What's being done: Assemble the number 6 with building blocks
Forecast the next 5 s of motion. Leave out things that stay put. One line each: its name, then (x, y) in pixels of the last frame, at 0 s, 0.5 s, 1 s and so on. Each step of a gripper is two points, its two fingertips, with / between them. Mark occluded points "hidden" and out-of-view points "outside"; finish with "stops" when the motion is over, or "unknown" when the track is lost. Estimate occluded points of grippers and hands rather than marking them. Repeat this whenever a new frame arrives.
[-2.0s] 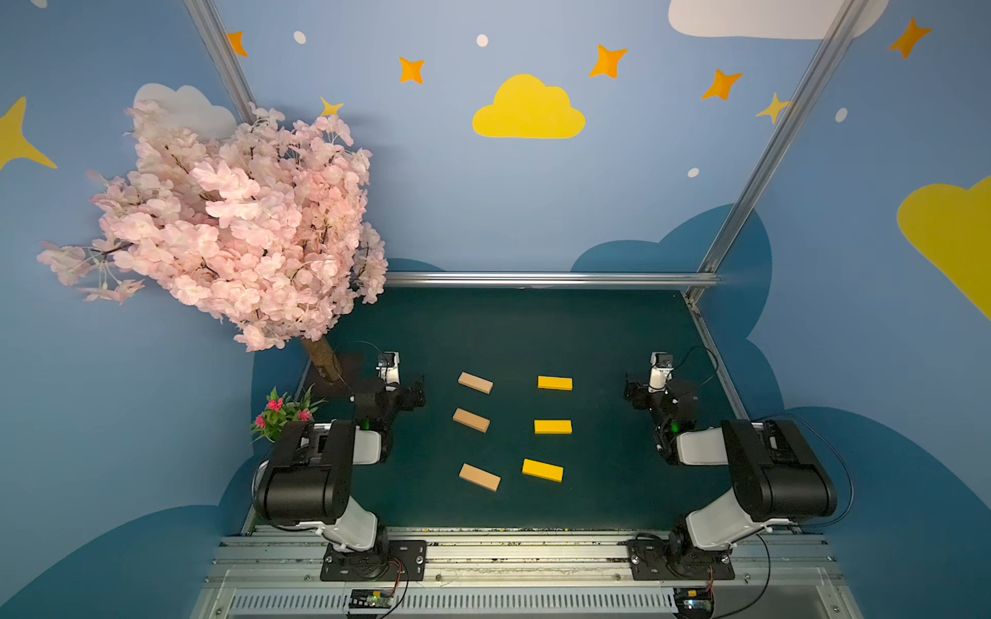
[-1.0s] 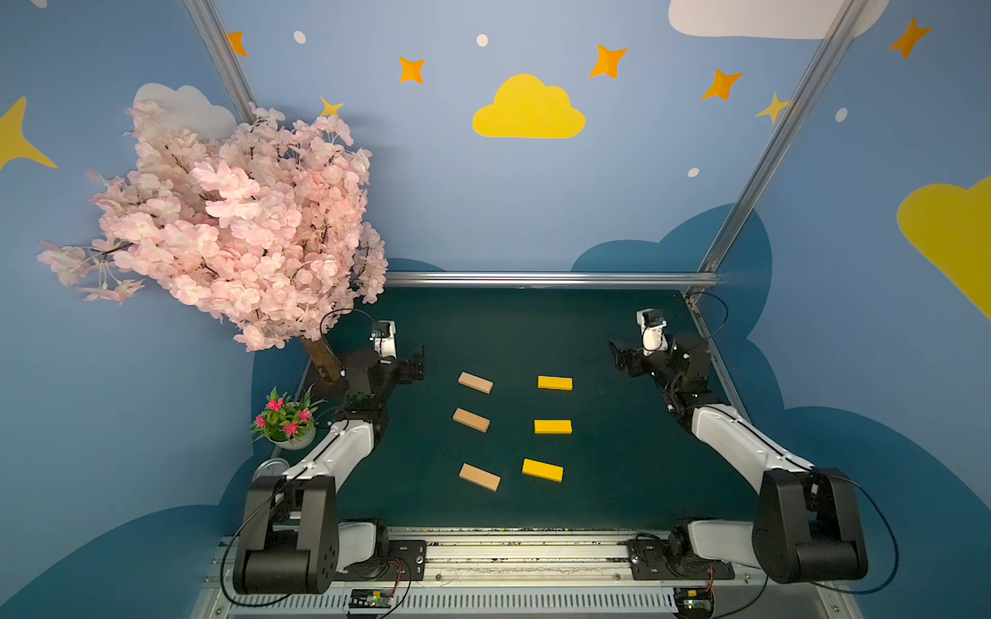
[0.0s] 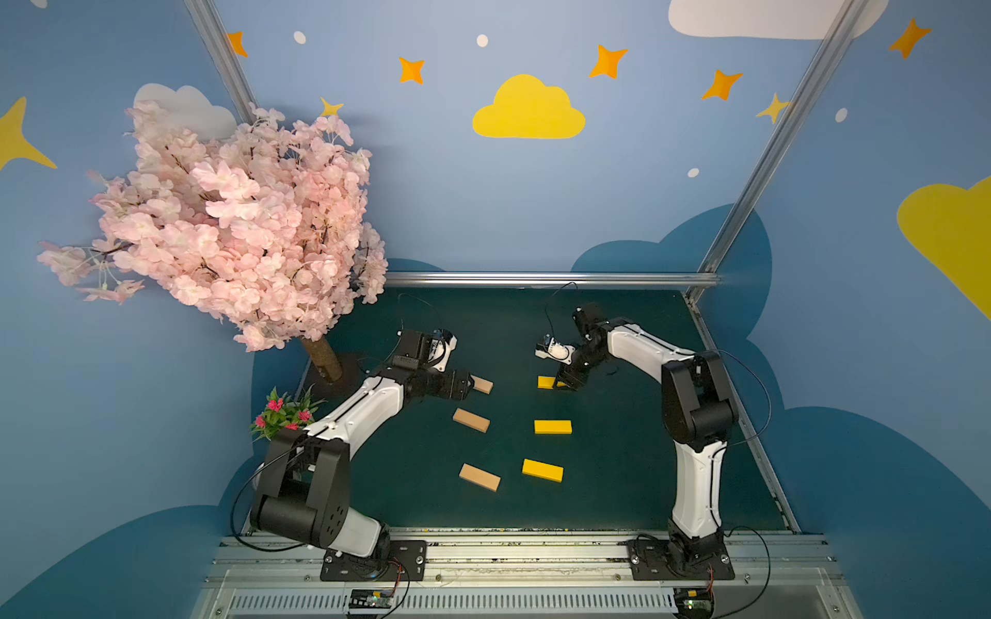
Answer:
yellow block: (554, 382) (554, 381) (546, 382) (520, 376) (523, 383) stops
left gripper: (472, 379)/(466, 398) (471, 381)/(464, 399) (469, 381)/(463, 399) (466, 382)/(460, 401) (461, 382)/(455, 402) (466, 350)/(465, 368) (482, 370)/(463, 393) (483, 370)/(465, 390) (482, 383)/(470, 389) (492, 391)/(476, 392) (497, 390)/(481, 390)
right gripper: (557, 373)/(561, 393) (559, 372)/(560, 388) (553, 374)/(551, 388) (528, 368)/(526, 382) (529, 376)/(529, 391) (536, 309)/(543, 328) (561, 309)/(564, 331) (570, 319)/(573, 340) (577, 318)/(580, 340) (580, 322)/(583, 344) (583, 326)/(586, 347)

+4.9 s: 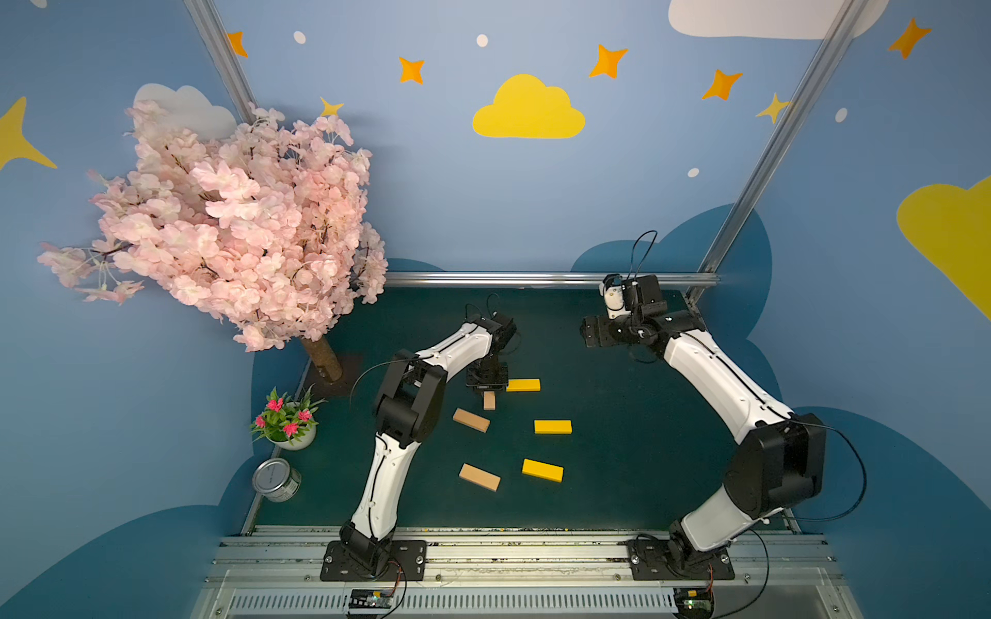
yellow block: (553, 427) (553, 427) (553, 427) (553, 427) (553, 427) (553, 427) (551, 422) (539, 411) (528, 410) stops
left gripper: (495, 390)/(480, 390) (502, 390)/(487, 390) (505, 390)/(489, 390) (510, 391)/(488, 391) (508, 382)/(483, 387) (476, 375)/(458, 391) (451, 391)/(439, 410) (446, 395)/(435, 414) stops
right gripper: (582, 325)/(585, 347) (584, 328)/(587, 350) (586, 328)/(589, 350) (587, 330)/(590, 352) (581, 348)/(587, 368) (564, 402)/(571, 422) (558, 413)/(559, 432) (544, 404)/(544, 419) (532, 403)/(532, 418) stops

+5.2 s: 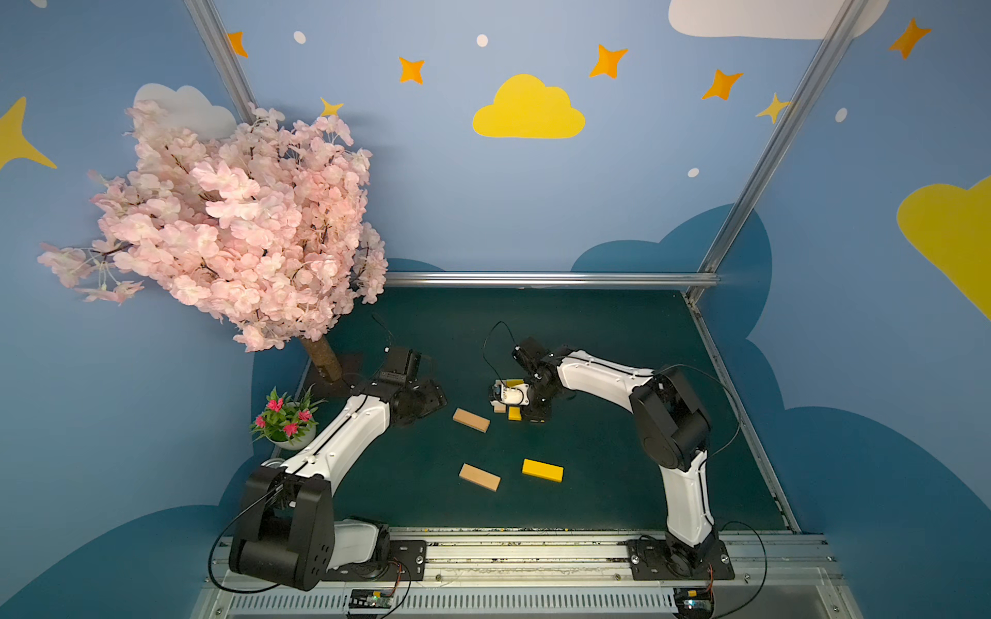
yellow block: (542, 470) (542, 470) (542, 470) (542, 470) (542, 470) (542, 470) (539, 461) (530, 440) (533, 451) (535, 447) (540, 444)
right gripper: (528, 405)/(528, 421) (525, 407)/(525, 422) (525, 405)/(525, 427) (534, 425)/(532, 449) (547, 461)/(542, 486) (545, 463)/(540, 484) (541, 455)/(536, 469) (534, 436)/(530, 446) (525, 453)/(541, 447) (527, 447)/(543, 444) (532, 442)/(548, 442)

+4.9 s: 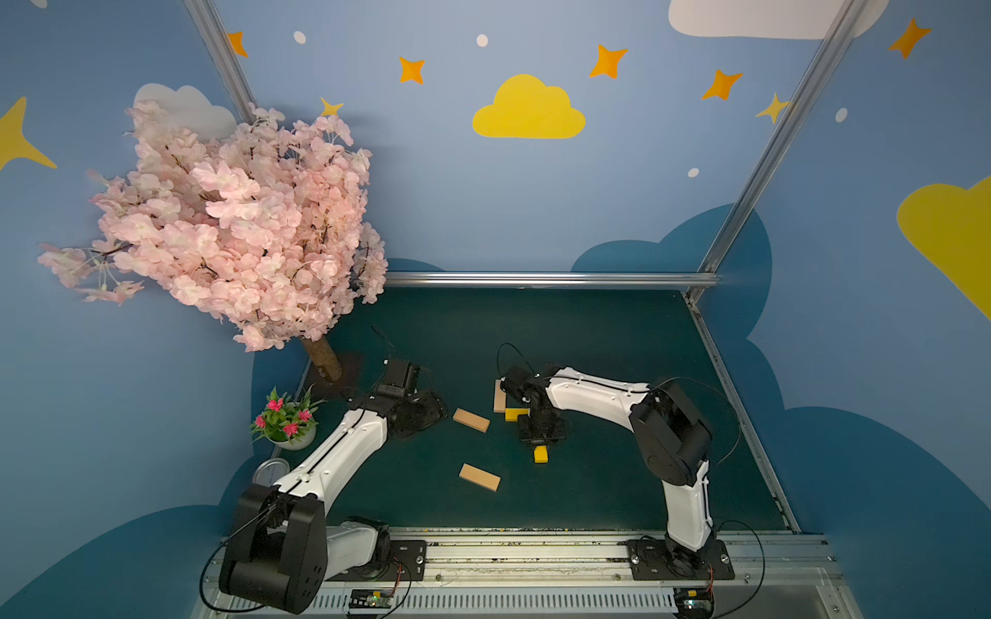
left gripper: (444, 405)/(434, 424) (443, 405)/(432, 424) (443, 405)/(432, 424) (443, 405)/(432, 424) (443, 405)/(432, 424) (443, 405)/(432, 424) (443, 405)/(432, 424) (443, 405)/(432, 424) (443, 405)/(432, 424) (458, 407)/(439, 428) (471, 408)/(452, 432)
right gripper: (533, 443)/(548, 443) (530, 441)/(545, 441) (530, 441)/(545, 441) (531, 439)/(546, 439) (530, 438)/(545, 438) (530, 438)/(545, 438) (530, 438)/(545, 438) (530, 437)/(545, 437) (523, 435)/(551, 435) (531, 399)/(558, 404) (549, 386)/(573, 391)

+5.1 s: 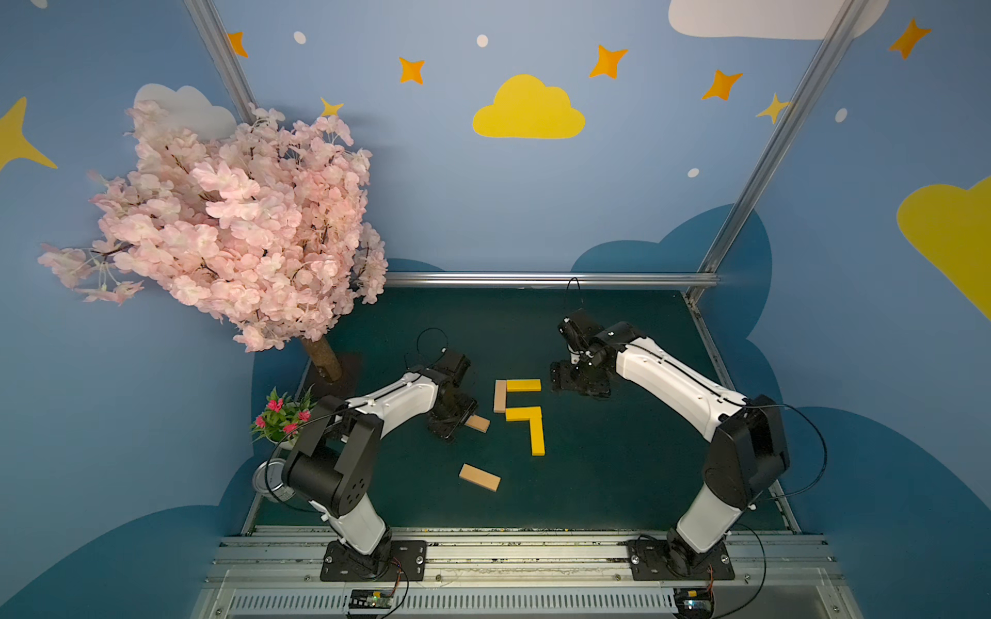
tan wooden block: (471, 421) (471, 421) (473, 424) (478, 429) (484, 431) (489, 433) (492, 432) stops
left gripper: (474, 409)/(455, 433) (478, 409)/(462, 427) (479, 417)/(467, 427) (483, 424)/(470, 430) (490, 428)/(476, 431) (497, 432)/(482, 432) (499, 431)/(484, 431) stops
right gripper: (553, 385)/(576, 390) (566, 377)/(588, 383) (574, 372)/(595, 379) (576, 372)/(597, 379) (579, 373)/(601, 381) stops

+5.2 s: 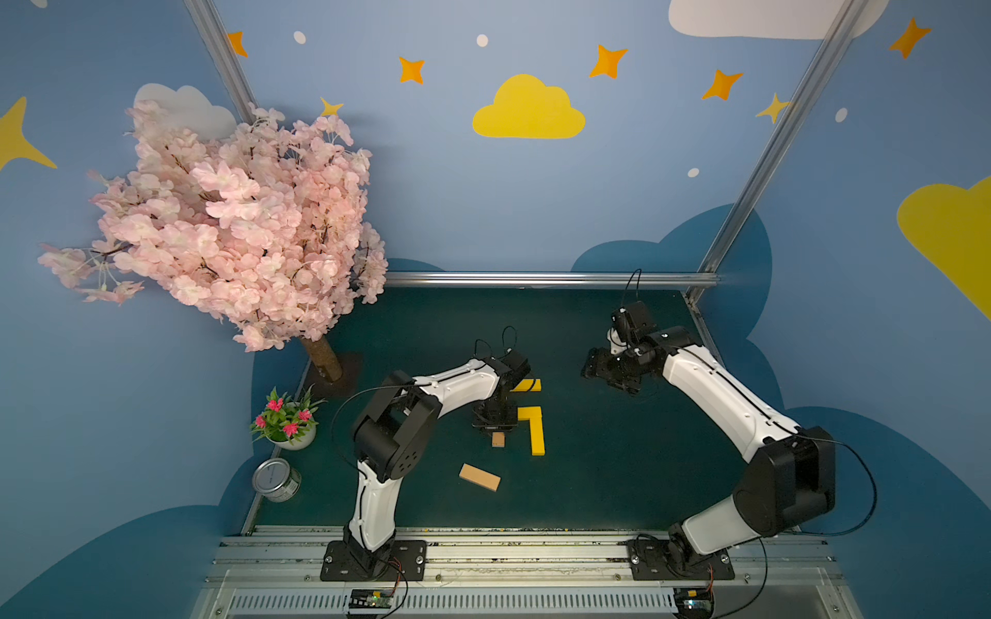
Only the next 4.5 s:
tan wooden block: (480, 478) (480, 478) (480, 478) (480, 478) (480, 478) (483, 468) (492, 443) (499, 438) (504, 446) (510, 453)
left gripper: (506, 429)/(491, 429) (513, 429)/(485, 429) (450, 414)/(428, 428) (409, 409)/(391, 430) stops
right gripper: (584, 373)/(605, 382) (584, 373)/(605, 382) (520, 405)/(536, 422) (482, 441)/(484, 464) (482, 469)/(472, 489) (487, 461)/(481, 476) (496, 437)/(491, 452) (503, 431)/(499, 447) (507, 439)/(505, 454) (512, 446)/(511, 461)

